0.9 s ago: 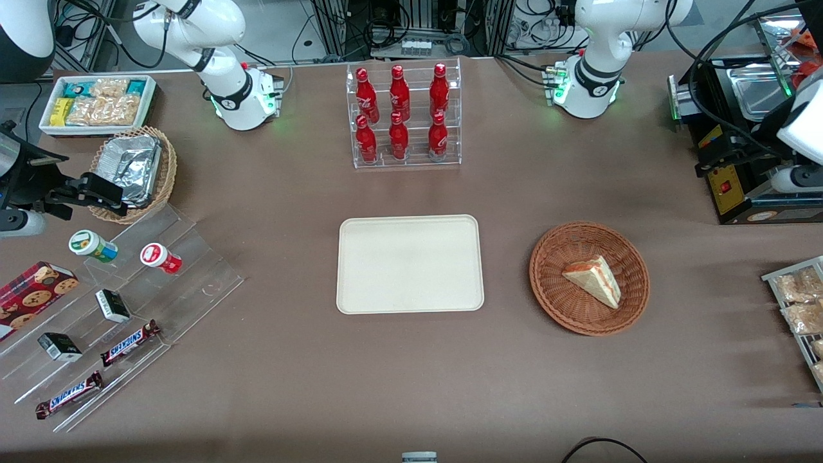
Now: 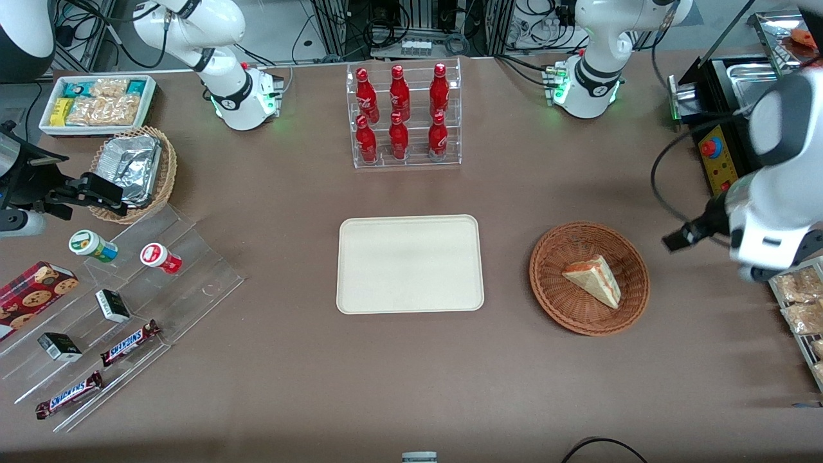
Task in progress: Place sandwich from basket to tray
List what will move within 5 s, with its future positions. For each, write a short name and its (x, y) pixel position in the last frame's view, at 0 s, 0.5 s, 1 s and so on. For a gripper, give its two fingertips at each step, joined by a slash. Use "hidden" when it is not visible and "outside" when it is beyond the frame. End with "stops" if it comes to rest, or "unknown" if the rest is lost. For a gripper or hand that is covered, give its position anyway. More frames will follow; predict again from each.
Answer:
triangular sandwich: (594, 279) (594, 279) (594, 279) (594, 279) (594, 279) (594, 279) (592, 274) (571, 252) (517, 256) (463, 260) (434, 263)
right gripper: (664, 239)/(670, 251) (638, 265)/(645, 276) (618, 282)/(626, 293) (605, 285)/(614, 296) (599, 285)/(608, 296) (596, 283)/(604, 295) (590, 275)/(598, 288) (562, 248)/(569, 261) (509, 258)/(520, 266) (456, 268)/(470, 271) (426, 275)/(444, 275)

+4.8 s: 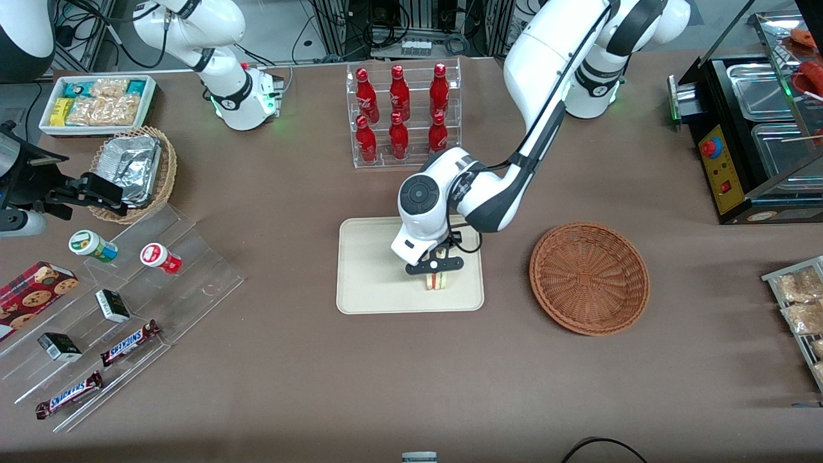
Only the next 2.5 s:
right gripper: (427, 274)/(444, 274) (425, 277)/(444, 277) (429, 276)/(449, 277) (521, 229)/(536, 235) (613, 183)/(622, 194) (661, 158)/(667, 172)

